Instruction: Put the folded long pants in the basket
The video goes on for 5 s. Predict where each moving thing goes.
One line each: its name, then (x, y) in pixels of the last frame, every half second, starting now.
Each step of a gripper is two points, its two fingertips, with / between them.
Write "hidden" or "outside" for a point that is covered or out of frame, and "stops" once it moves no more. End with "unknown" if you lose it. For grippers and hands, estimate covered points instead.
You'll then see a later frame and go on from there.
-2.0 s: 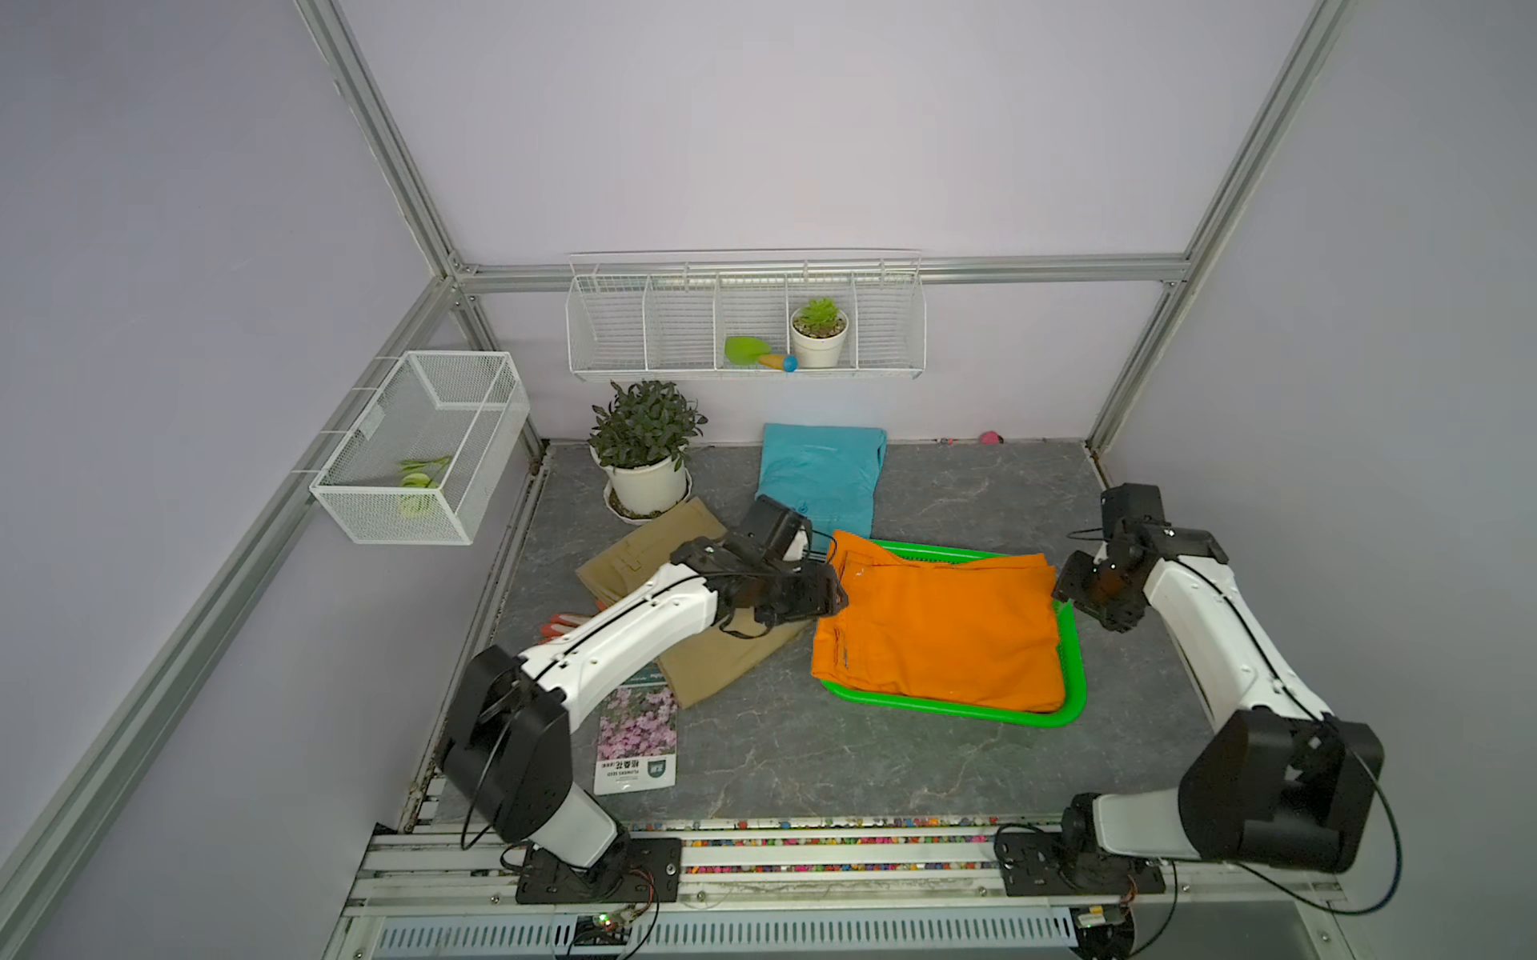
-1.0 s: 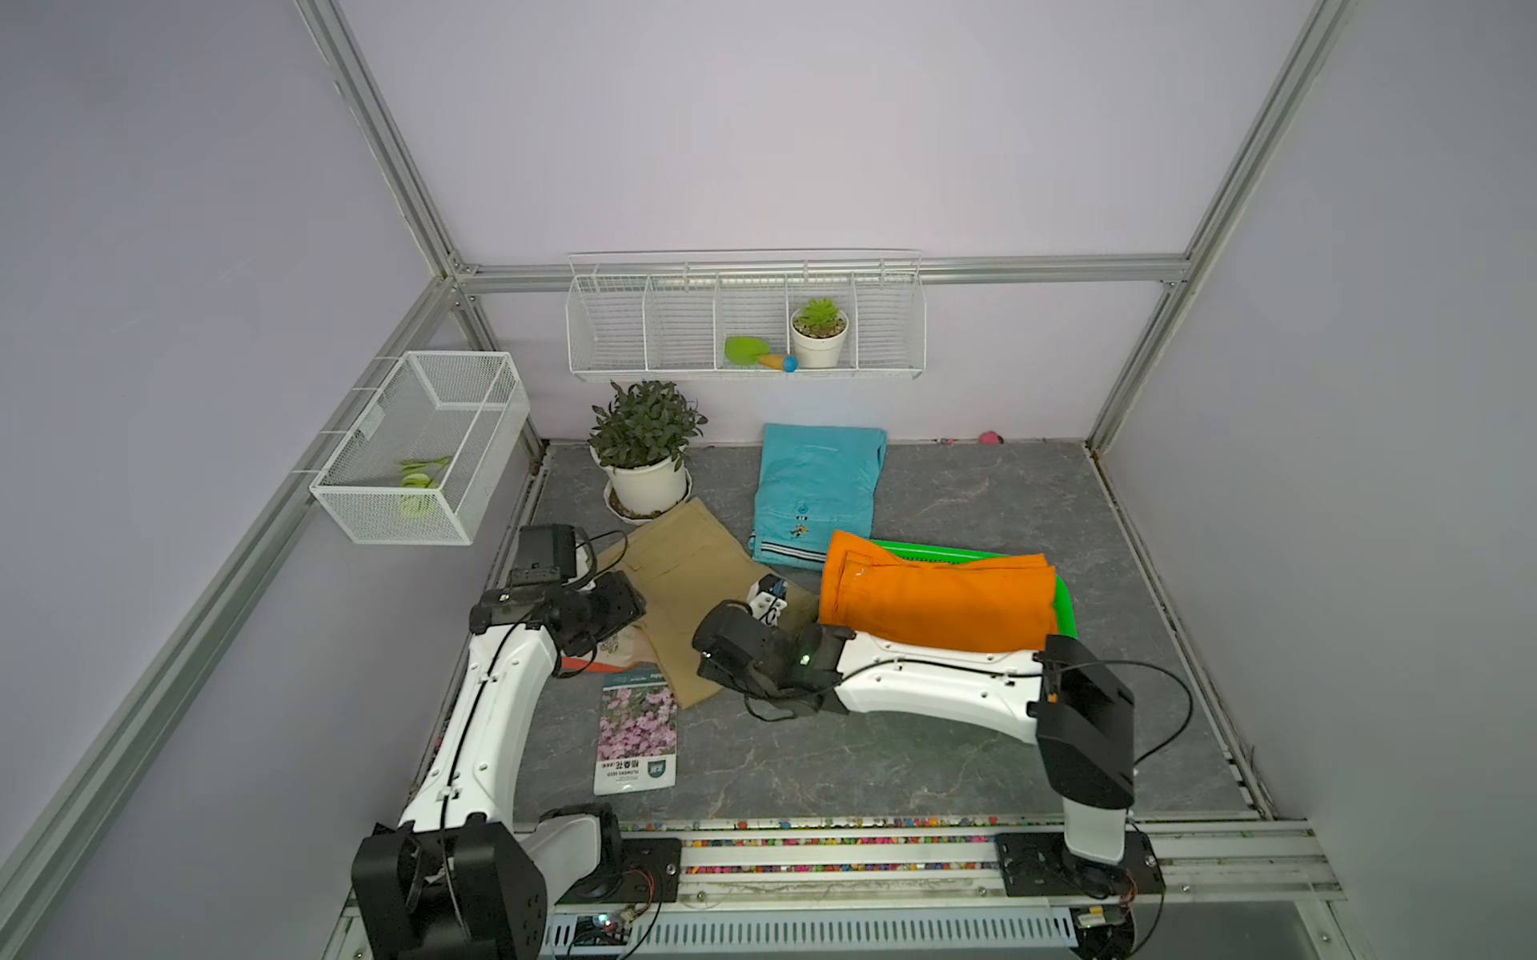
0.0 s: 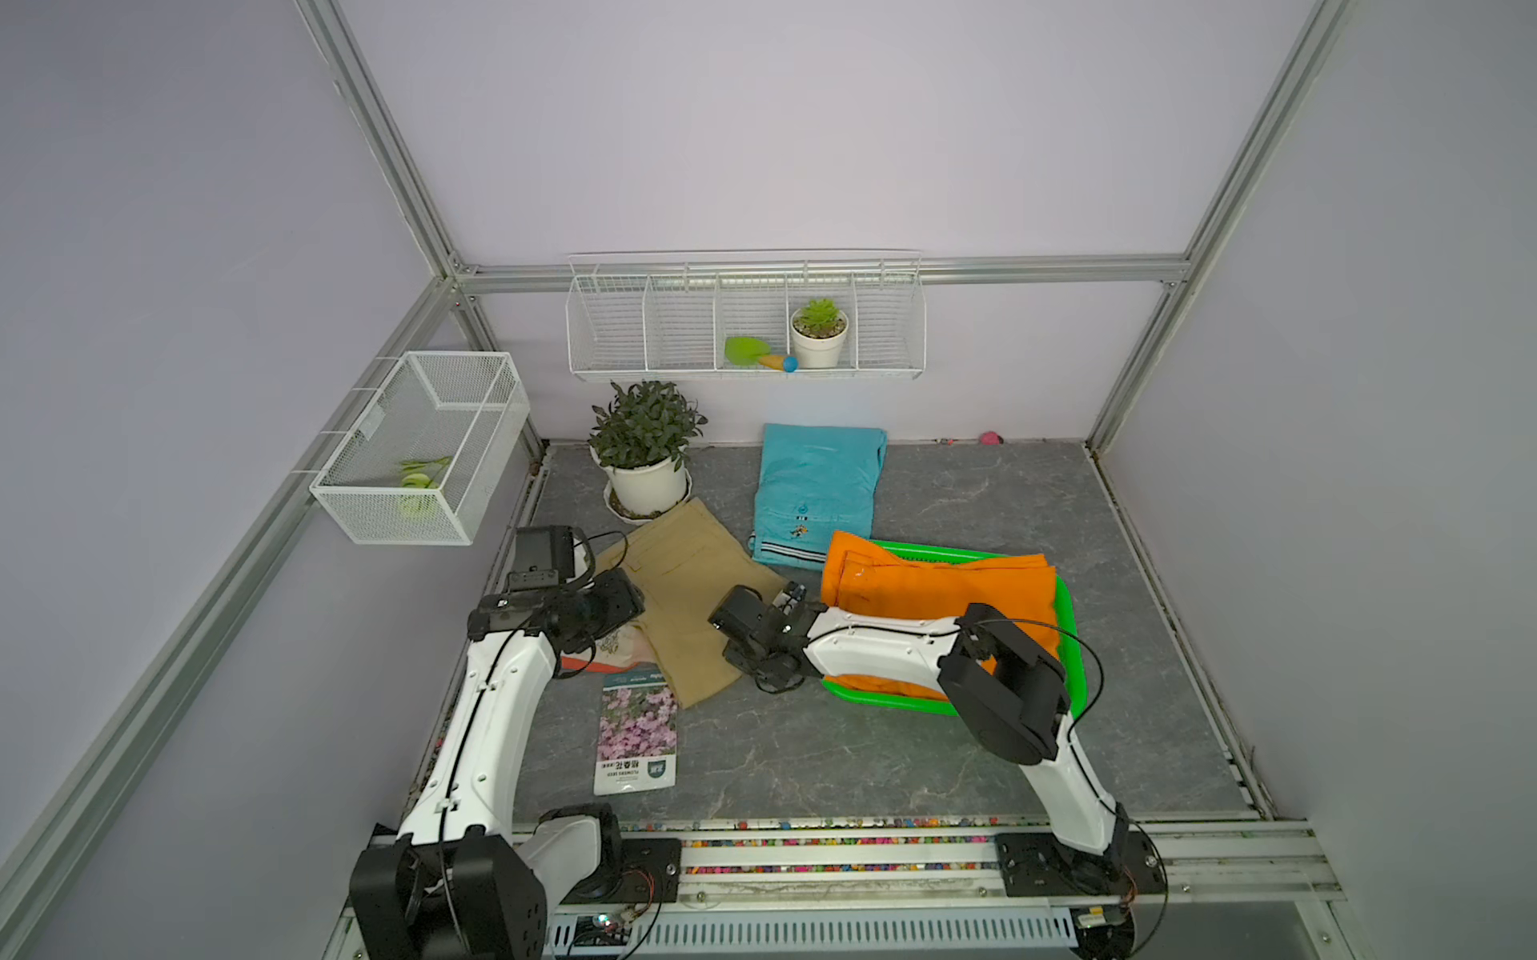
green plastic basket: (956, 631) (999, 619) (1059, 614) stops
folded orange pants: (944, 624) (987, 612) (1042, 607) stops
folded khaki pants: (696, 600) (733, 626) (773, 636) (773, 636) (773, 634) (766, 626) (767, 616) (838, 605) (994, 599) (1043, 605) (1057, 609)
white and orange gardening glove: (610, 643) (672, 696) (730, 708) stops
flower seed packet: (636, 732) (663, 758) (716, 780) stops
robot's left gripper: (607, 620)/(641, 596) (620, 623)/(653, 600) (665, 621)/(695, 597) (671, 621)/(700, 599) (687, 619)/(708, 603) (695, 608)/(699, 605) (684, 576)/(688, 573) (726, 561)/(731, 559) (893, 542)/(898, 540) (948, 579)/(953, 578) (963, 582)/(968, 580)
robot's right gripper: (744, 654)/(751, 659) (828, 659)/(831, 660) (873, 659)/(875, 660) (871, 658)/(873, 658) (869, 656)/(871, 656) (866, 653)/(868, 654) (852, 609)/(855, 609) (933, 564)/(936, 564) (1116, 569)/(1118, 570) (1145, 592)/(1148, 593) (1167, 592)/(1170, 593)

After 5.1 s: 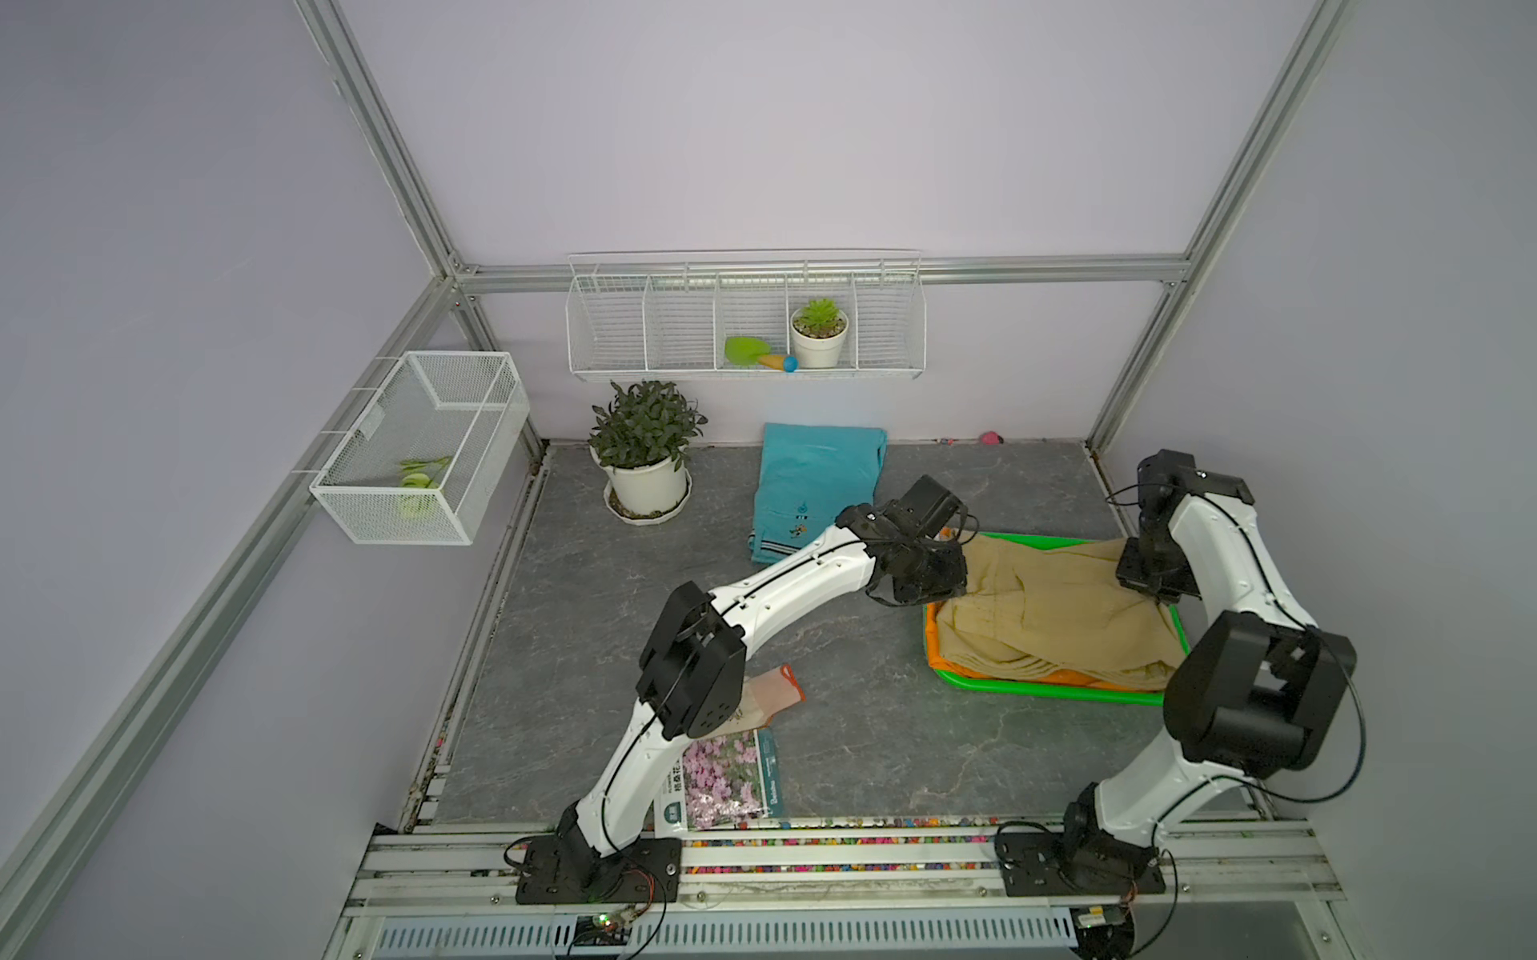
robot's left gripper: (959, 595)/(964, 593) (956, 598)/(969, 596) (930, 536)/(949, 533) (934, 551)/(956, 548) (945, 552)/(955, 551) (949, 537)/(951, 537) (935, 521)/(957, 521) (801, 532)/(847, 519) (787, 595)/(817, 568) (808, 568)/(820, 554) (784, 585)/(785, 584)
robot's right gripper: (1163, 600)/(1166, 601) (1146, 595)/(1172, 603) (1126, 551)/(1169, 566) (1112, 543)/(1152, 557) (1116, 547)/(1137, 555) (1117, 537)/(1125, 540) (1104, 523)/(1137, 538) (1068, 509)/(1103, 531) (975, 532)/(1010, 544) (979, 541)/(1012, 553) (977, 554)/(1009, 564)

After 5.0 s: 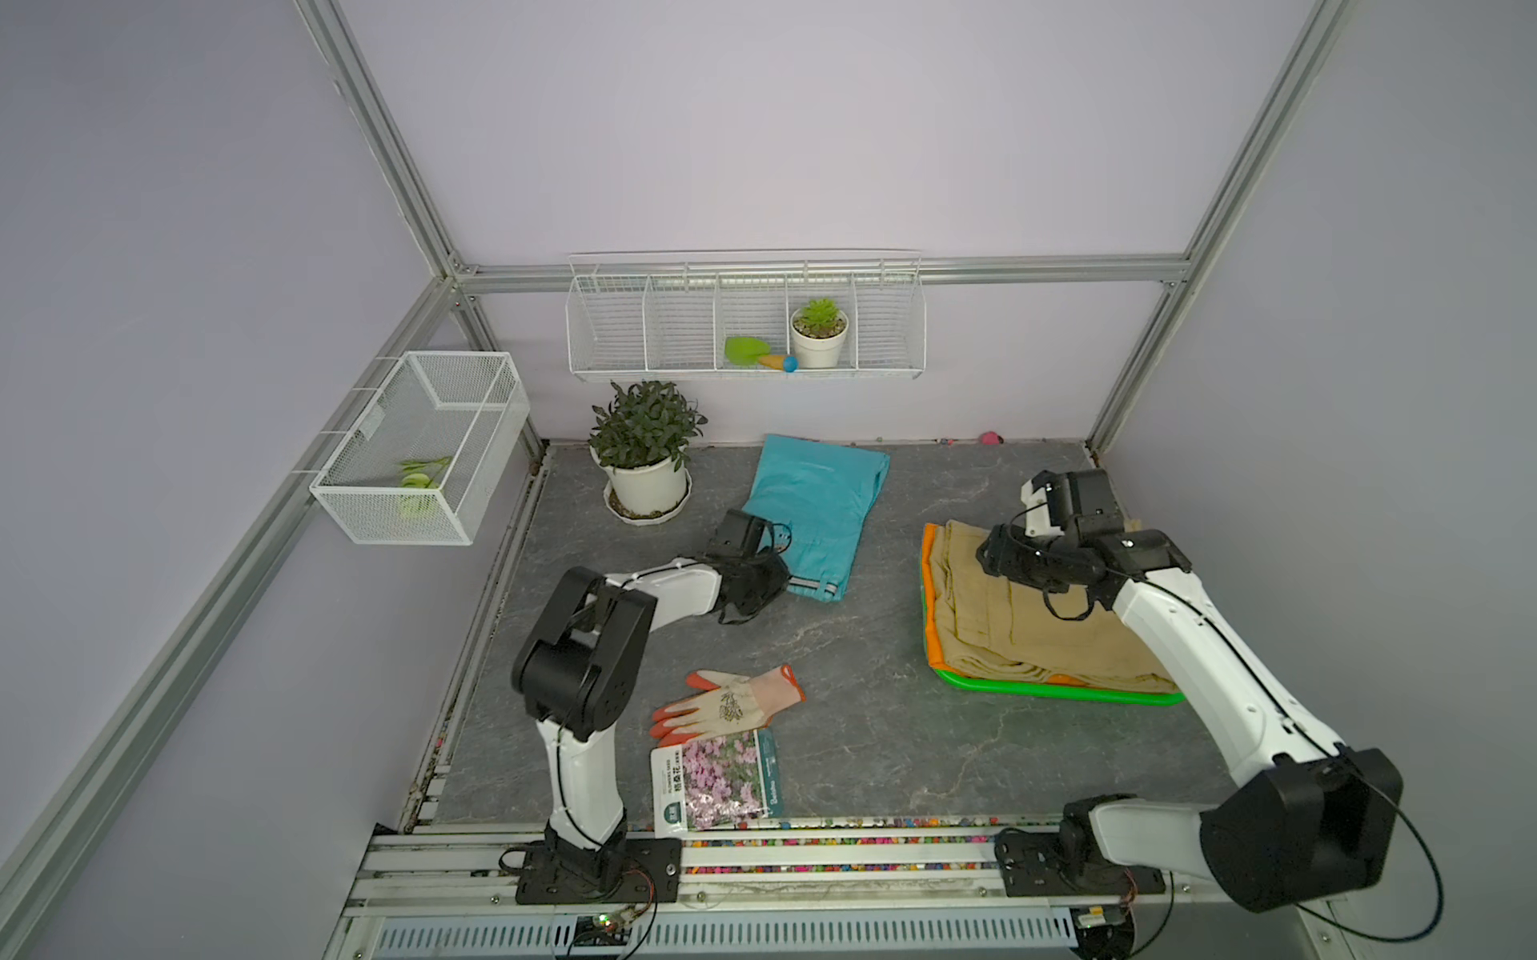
folded turquoise pants: (809, 514) (747, 581) (747, 581) (747, 581) (738, 585) (787, 561) (785, 559) (783, 562) (780, 562) (780, 560) (847, 536)
robot's left gripper: (783, 586)/(785, 585) (638, 637)/(658, 613) (654, 650)/(673, 625) (653, 657)/(673, 632) (649, 661)/(673, 632) (650, 659)/(677, 626) (676, 627)/(694, 600) (697, 618)/(704, 606) (698, 613)/(699, 611) (690, 592)/(691, 590) (702, 559)/(704, 557)
robot's right gripper: (977, 554)/(1009, 564) (874, 564)/(908, 563) (806, 530)/(838, 527) (800, 524)/(828, 524) (799, 530)/(807, 530) (863, 524)/(865, 524) (860, 524)/(862, 525) (857, 532)/(859, 532) (852, 534)/(854, 534) (844, 523)/(846, 524) (907, 490)/(910, 491)

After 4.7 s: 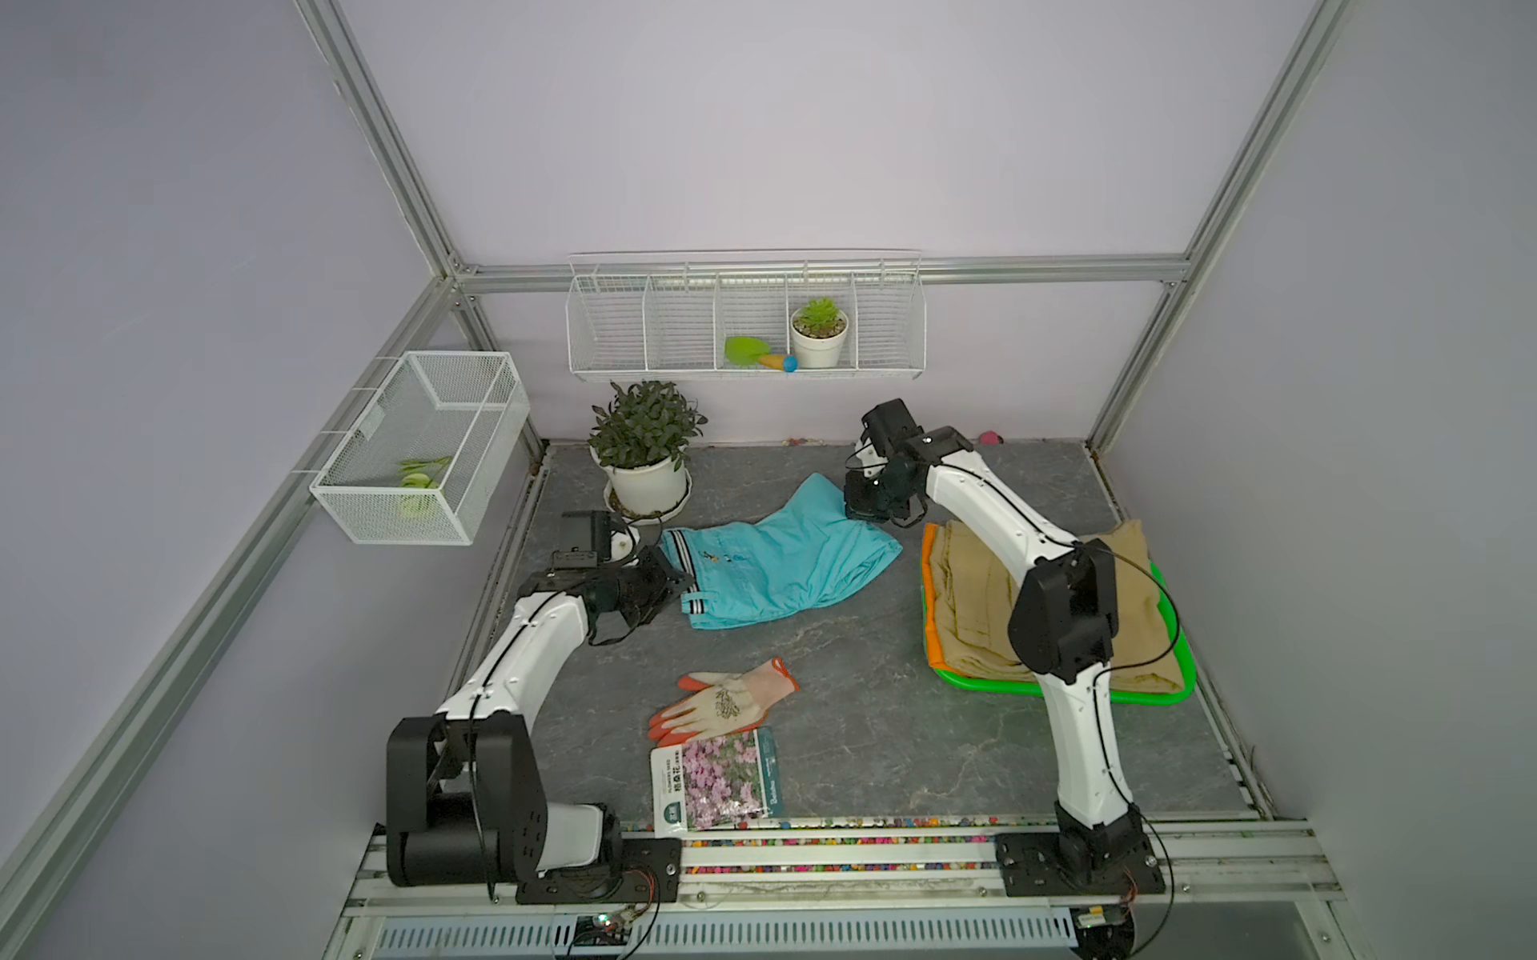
folded turquoise pants: (780, 559) (905, 516) (1035, 566) (1064, 581) (1072, 597) stops
robot's left gripper: (689, 583)/(690, 581) (769, 533)/(770, 532) (908, 549)/(911, 548) (936, 576)/(938, 575) (952, 601)/(954, 601) (939, 605)/(966, 600) (954, 568)/(955, 568) (968, 624)/(969, 623) (973, 611)/(973, 611) (961, 626)/(962, 626) (986, 521)/(988, 521)
robot's right gripper: (851, 513)/(853, 514) (1006, 493)/(1009, 494) (1143, 564)/(1146, 565) (1168, 570)/(1171, 571) (1176, 600)/(1187, 605) (1173, 586)/(1209, 605) (1141, 551)/(1155, 560) (1142, 552)/(1153, 559) (1166, 581)/(1182, 592) (1159, 649)/(1174, 659) (1153, 607)/(1171, 620)

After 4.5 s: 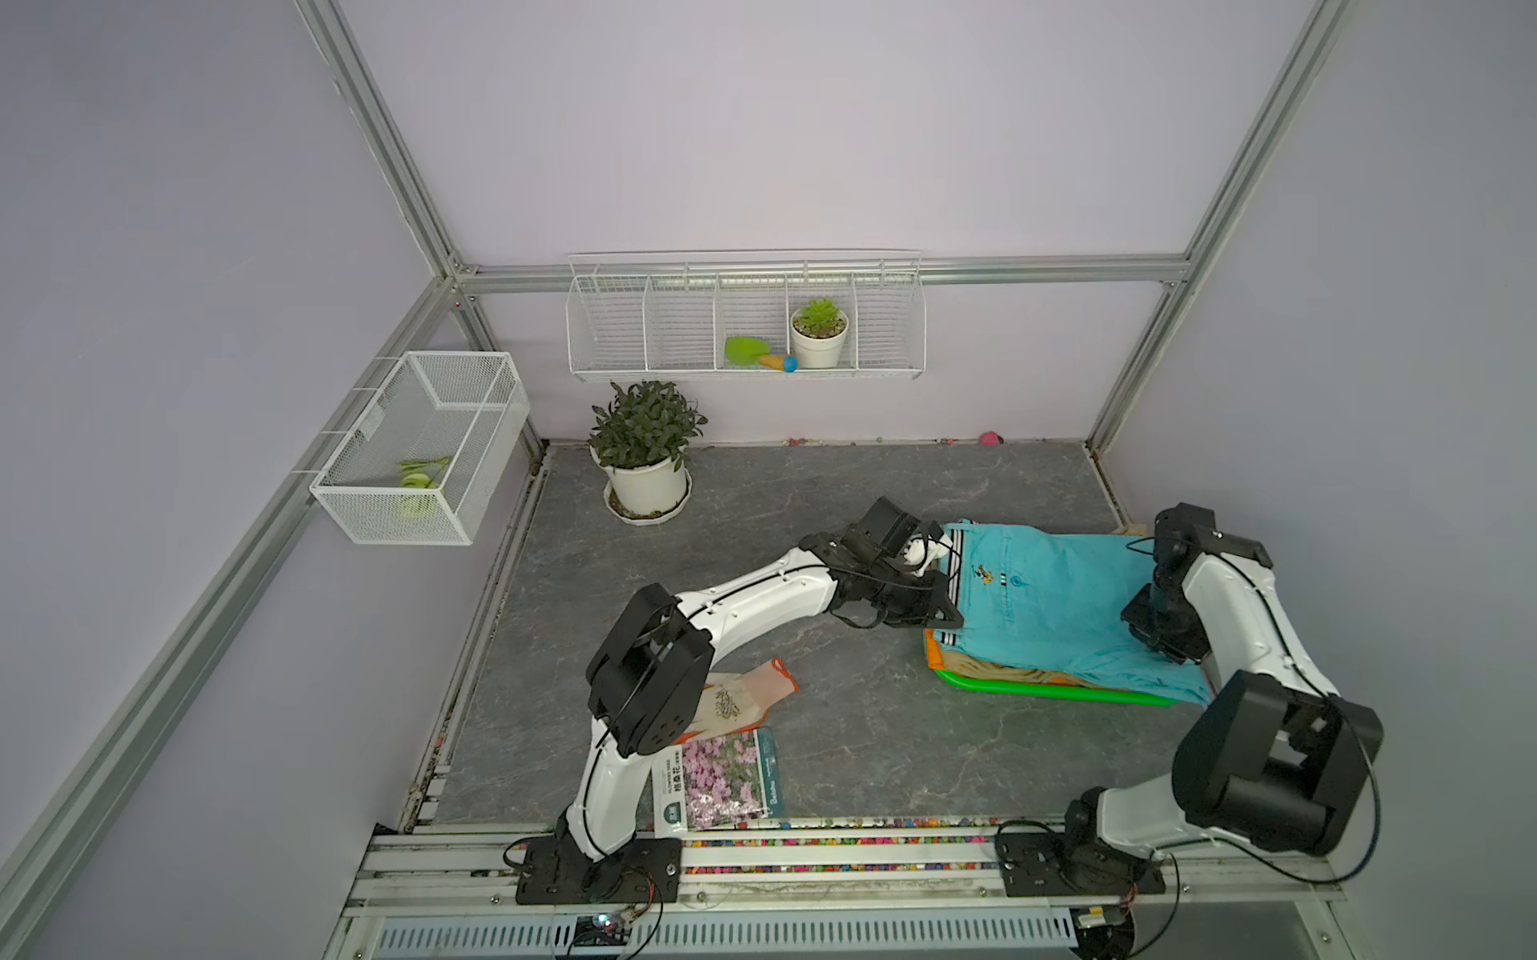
green plastic basket: (1059, 614) (1059, 614) (1059, 614) (1059, 614) (1059, 614) (1059, 614) (1059, 614) (954, 600) (865, 587) (850, 586) (850, 586)
folded orange pants: (1042, 607) (1042, 607) (1042, 607) (1042, 607) (1042, 607) (1042, 607) (1042, 607) (940, 593) (853, 580) (838, 578) (838, 578)
folded khaki pants: (1054, 607) (1054, 607) (1054, 607) (1054, 607) (1054, 607) (1054, 607) (1054, 607) (949, 591) (860, 578) (845, 576) (845, 576)
folded turquoise pants: (1071, 605) (1070, 606) (1069, 607) (1067, 607) (1066, 607) (1066, 607) (1066, 607) (958, 590) (867, 575) (853, 574) (853, 574)
robot's left gripper: (961, 626)/(962, 626) (986, 521)/(988, 521) (957, 541)/(961, 540) (847, 516)/(862, 513) (621, 565)/(669, 551) (636, 566)/(684, 552) (698, 564)/(742, 559) (705, 568)/(748, 563) (696, 570)/(740, 563) (585, 610)/(631, 588) (578, 608)/(624, 594)
robot's right gripper: (1159, 649)/(1174, 659) (1153, 607)/(1171, 620) (1141, 608)/(1159, 620) (1071, 558)/(1097, 570) (1054, 574)/(1096, 586) (1133, 554)/(1186, 585) (1191, 596)/(1232, 644) (1146, 601)/(1159, 640) (1001, 567)/(1024, 598) (1055, 592)/(1098, 611) (1039, 580)/(1083, 592)

